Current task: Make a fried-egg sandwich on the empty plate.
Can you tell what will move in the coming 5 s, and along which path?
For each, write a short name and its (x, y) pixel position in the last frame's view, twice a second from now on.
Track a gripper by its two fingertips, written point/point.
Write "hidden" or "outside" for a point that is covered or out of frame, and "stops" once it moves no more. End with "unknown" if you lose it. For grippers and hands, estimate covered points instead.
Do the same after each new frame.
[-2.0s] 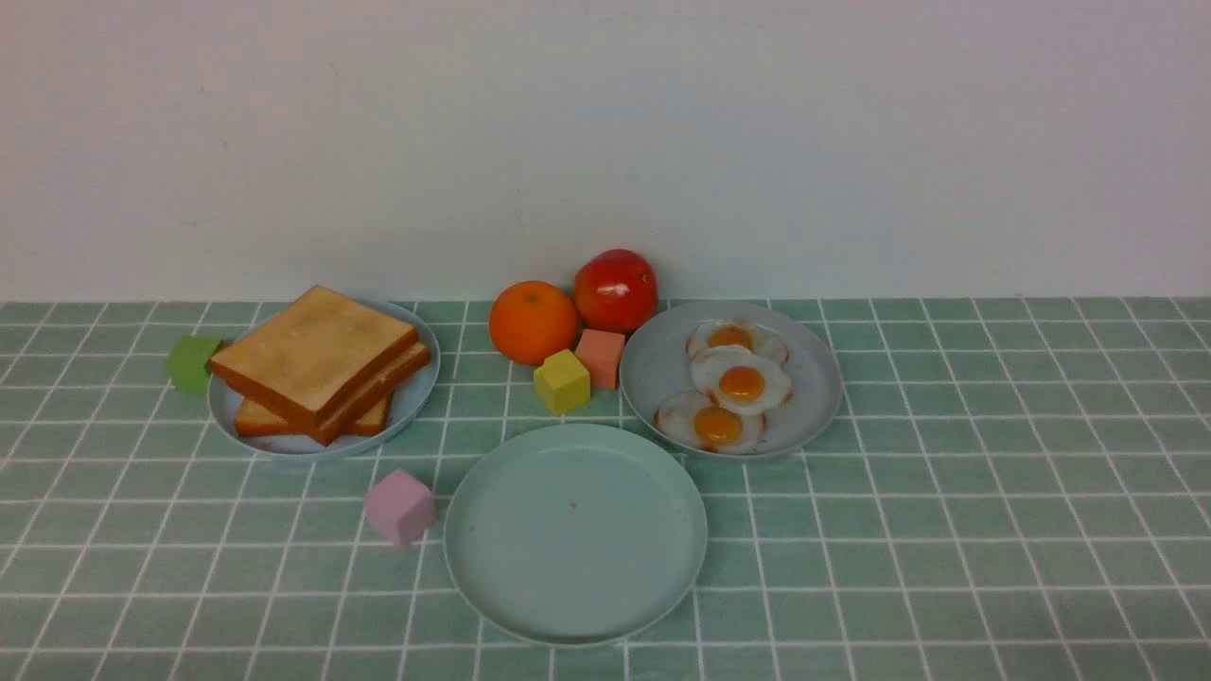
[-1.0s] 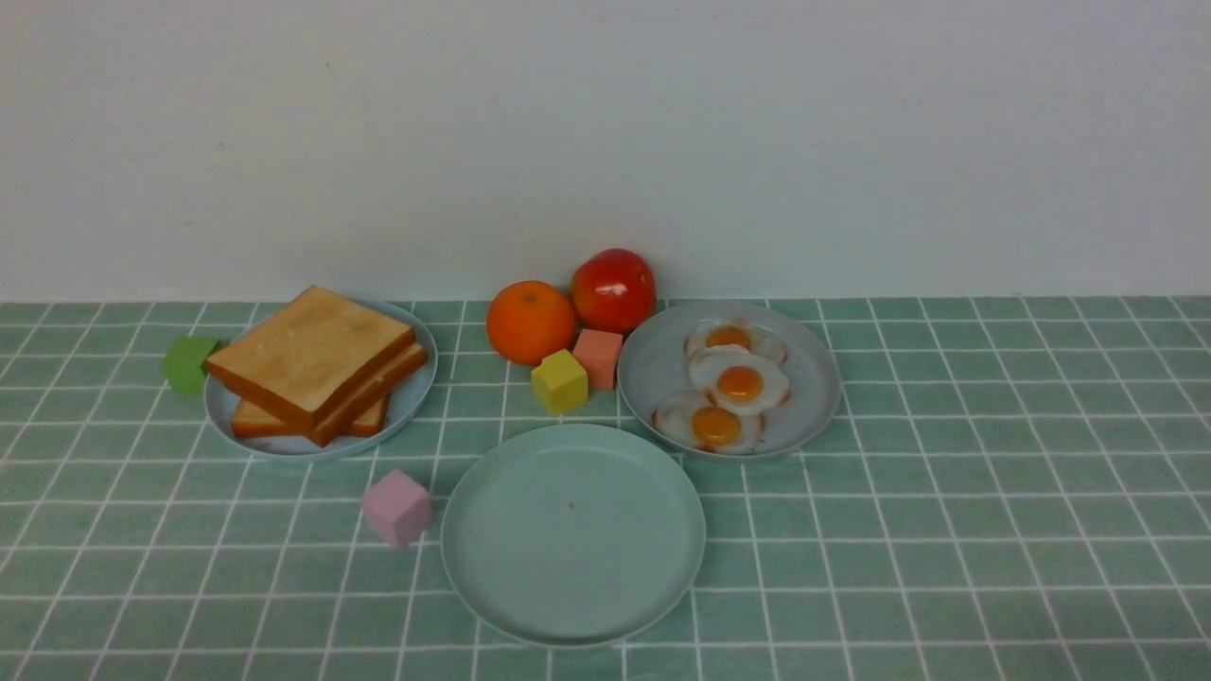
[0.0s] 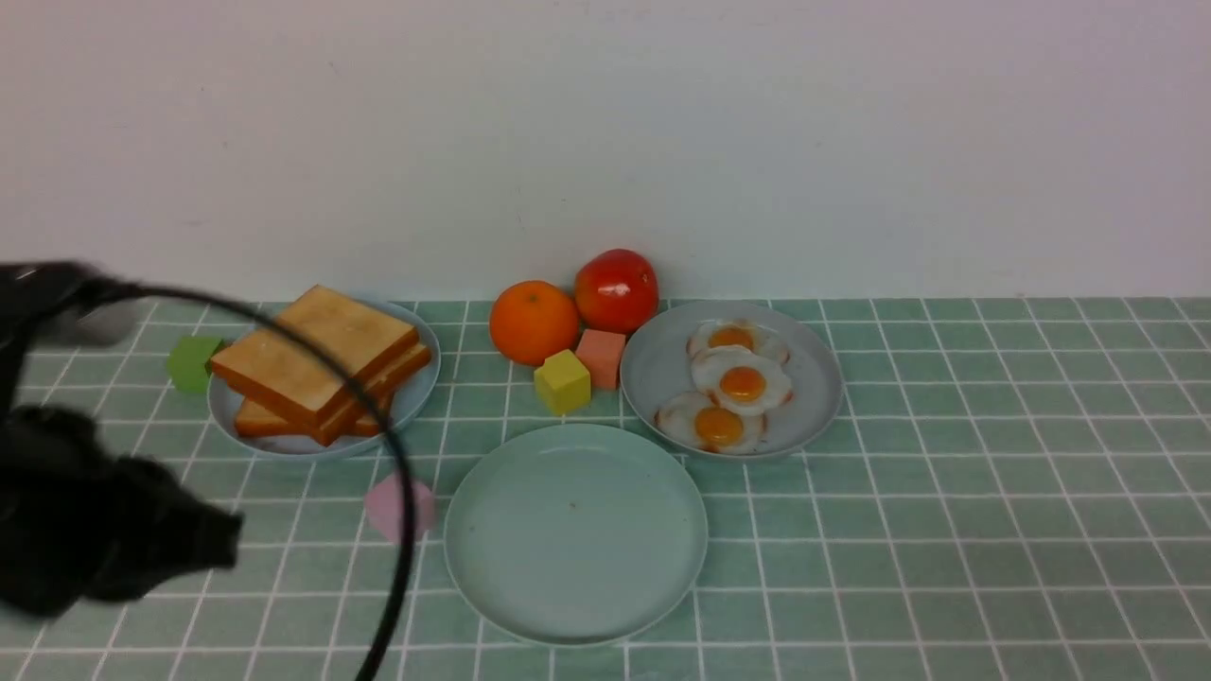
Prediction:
toast slice: (314, 354) (314, 354) (314, 354) (311, 356) (340, 333) (481, 424) (568, 508) (577, 528) stops
robot's left gripper: (215, 548)/(215, 548) (318, 370)/(318, 370) (316, 339)/(369, 361) (328, 368)/(364, 384) (325, 317)/(334, 320) (560, 502)/(567, 510) (586, 504)/(597, 518) (566, 495)/(610, 548) (364, 378)/(364, 378) (176, 477)/(176, 477) (267, 404)/(267, 404)
robot's right gripper: outside outside outside outside outside outside outside outside (908, 473)/(953, 473) (816, 370)/(852, 393) (770, 376)/(803, 399)

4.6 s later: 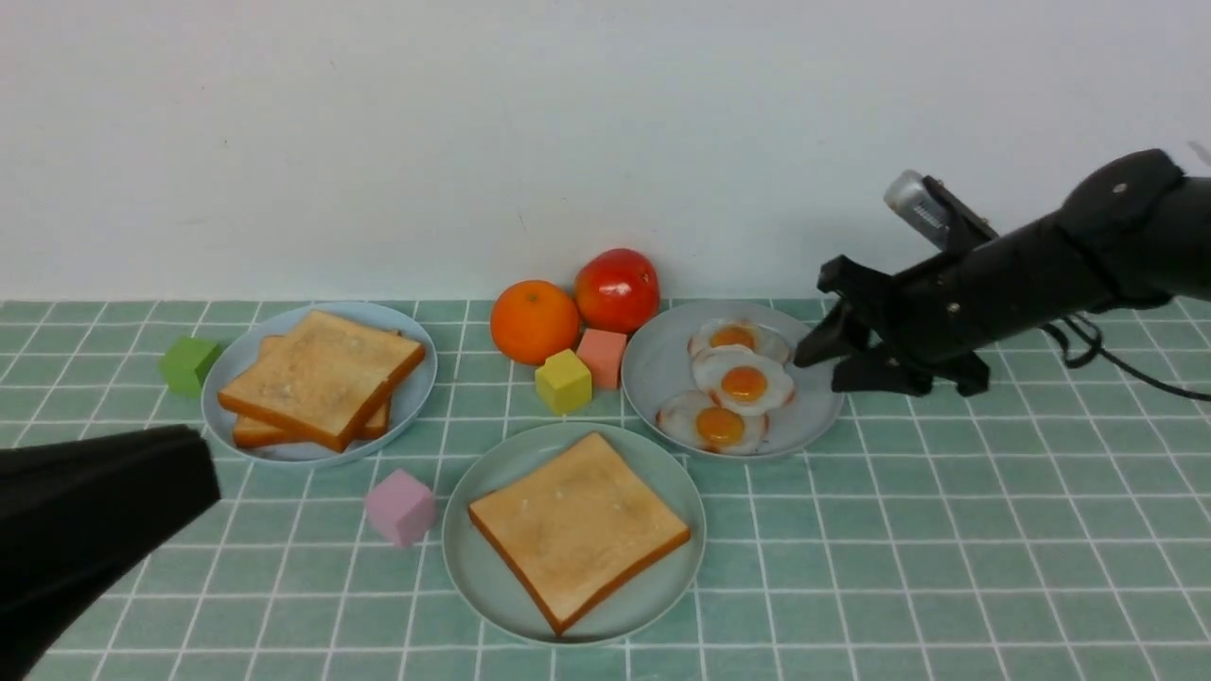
fried egg: (740, 380) (740, 380) (738, 380) (732, 378) (745, 282) (590, 501) (566, 501) (579, 533) stops
robot's left gripper: (198, 463)/(198, 463) (272, 393)/(272, 393) (285, 409)/(285, 409) (291, 432)/(292, 432) (279, 519)/(281, 520) (261, 550)/(263, 552) (261, 562)/(264, 565) (256, 585)/(261, 590) (403, 546)/(403, 546) (331, 372)/(339, 374) (340, 390)/(392, 410)
robot's right gripper: (800, 355)/(834, 379) (767, 380)/(800, 404) (756, 374)/(787, 401) (766, 380)/(777, 390) (783, 261)/(790, 266) (629, 467)/(638, 470) (600, 476)/(608, 481) (624, 491)/(676, 510) (917, 337)/(918, 337) (1089, 311)/(1092, 310) (1031, 540)/(1035, 537)

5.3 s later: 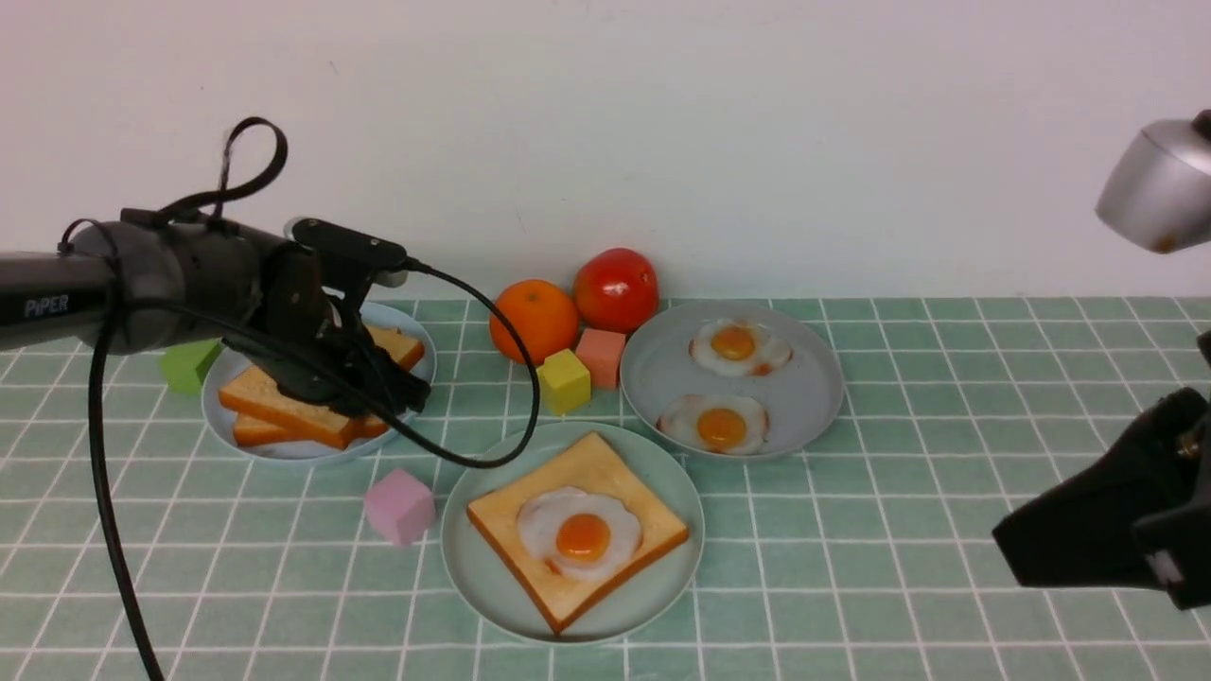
toast slice: (322, 375) (358, 316) (573, 475) (565, 496) (563, 509) stops
robot's left gripper: (353, 396)/(375, 404) (379, 322)/(381, 323) (595, 497)/(597, 500) (585, 530)/(586, 533) (593, 536)/(596, 539) (583, 520)/(610, 559) (580, 495)/(622, 542) (401, 425)/(401, 425) (159, 678)/(159, 678) outside outside
robot's right gripper: (1016, 551)/(1019, 548) (1140, 509)/(1144, 505) outside outside outside outside outside outside outside outside outside

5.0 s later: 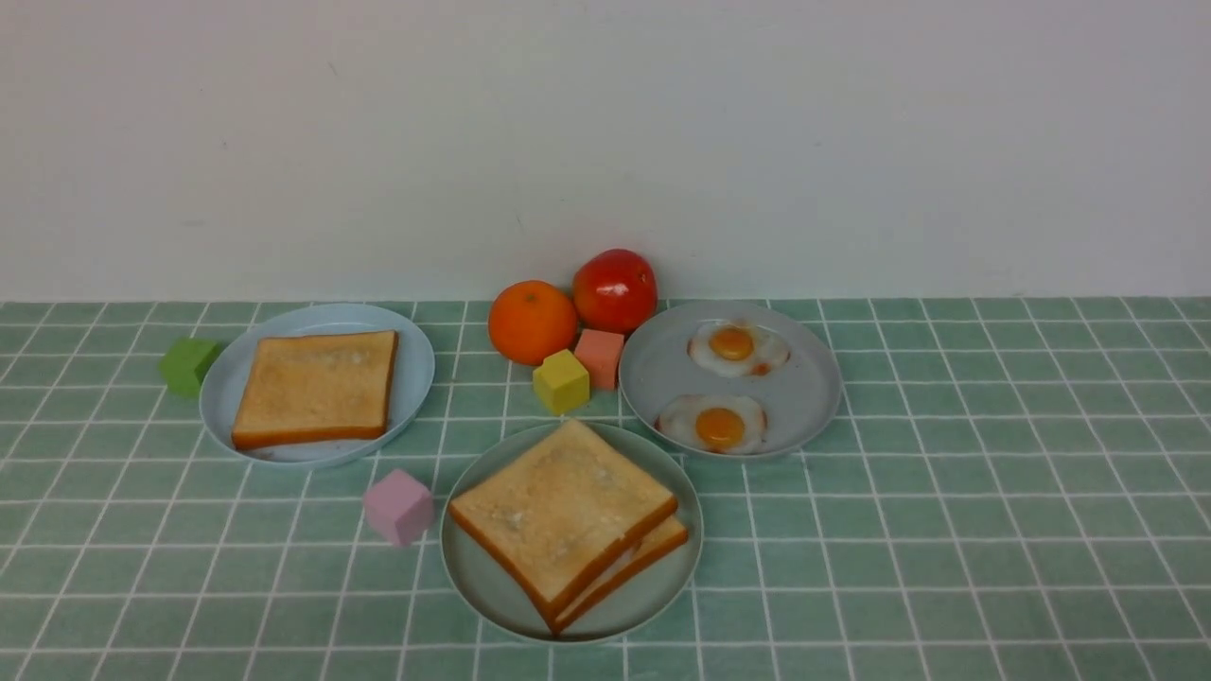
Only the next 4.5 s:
robot's left gripper: outside outside outside outside outside (122, 664)/(122, 664) outside stops

